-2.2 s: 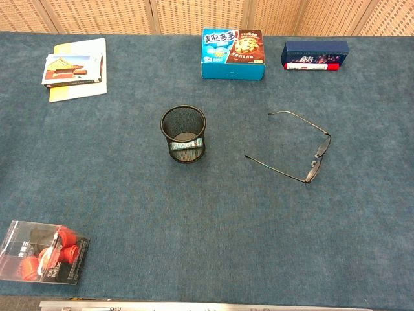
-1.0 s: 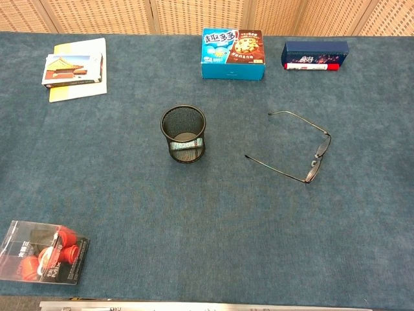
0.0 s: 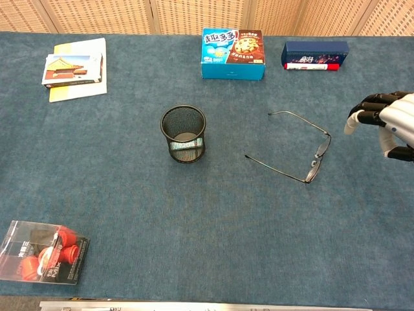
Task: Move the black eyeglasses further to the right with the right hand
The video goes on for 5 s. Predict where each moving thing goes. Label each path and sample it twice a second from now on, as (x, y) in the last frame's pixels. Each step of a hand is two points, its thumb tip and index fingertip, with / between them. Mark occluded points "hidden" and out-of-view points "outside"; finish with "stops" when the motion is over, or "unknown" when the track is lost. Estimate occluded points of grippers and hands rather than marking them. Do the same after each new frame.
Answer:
black eyeglasses: (295, 147) (295, 147) (295, 147) (295, 147) (304, 148) (316, 150) (332, 153) (336, 154) (331, 154) stops
right robot hand: (384, 127)/(347, 132) (362, 139)/(332, 143) (346, 144)/(322, 150) (334, 149)/(314, 154) (340, 155)/(320, 160) (348, 160)/(328, 166) (356, 160)/(332, 167) (366, 148)/(332, 151) (368, 129)/(324, 126) (303, 147)/(284, 127) (309, 145)/(290, 128)

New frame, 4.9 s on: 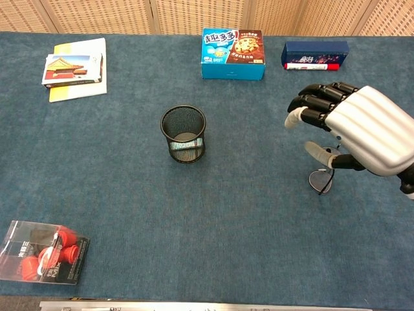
right robot hand: (307, 144)/(287, 127) (320, 149)/(303, 131) (331, 147)/(315, 130) (335, 150)/(318, 133) (337, 154)/(320, 138) (338, 154)/(320, 138) (338, 152)/(318, 135) (336, 154)/(317, 139) (333, 159)/(315, 144) (332, 153)/(313, 136) (352, 111)/(333, 86)

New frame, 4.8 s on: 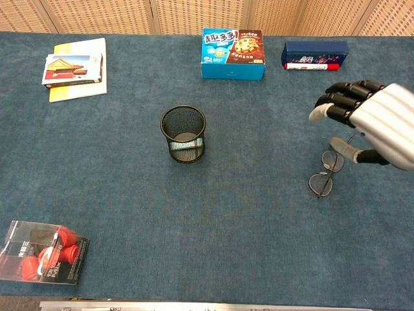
black eyeglasses: (335, 156) (335, 156) (335, 156) (335, 156) (334, 158) (331, 164) (328, 170) (327, 170) (330, 171) (333, 172) (334, 172)
right robot hand: (332, 140)/(311, 119) (382, 69)/(367, 37) (396, 68)/(386, 25) (377, 90)/(364, 53) (361, 105)/(346, 70) (352, 125)/(334, 93) (344, 146)/(323, 115) (339, 161)/(317, 133) (340, 168)/(318, 141) (344, 158)/(323, 129) outside

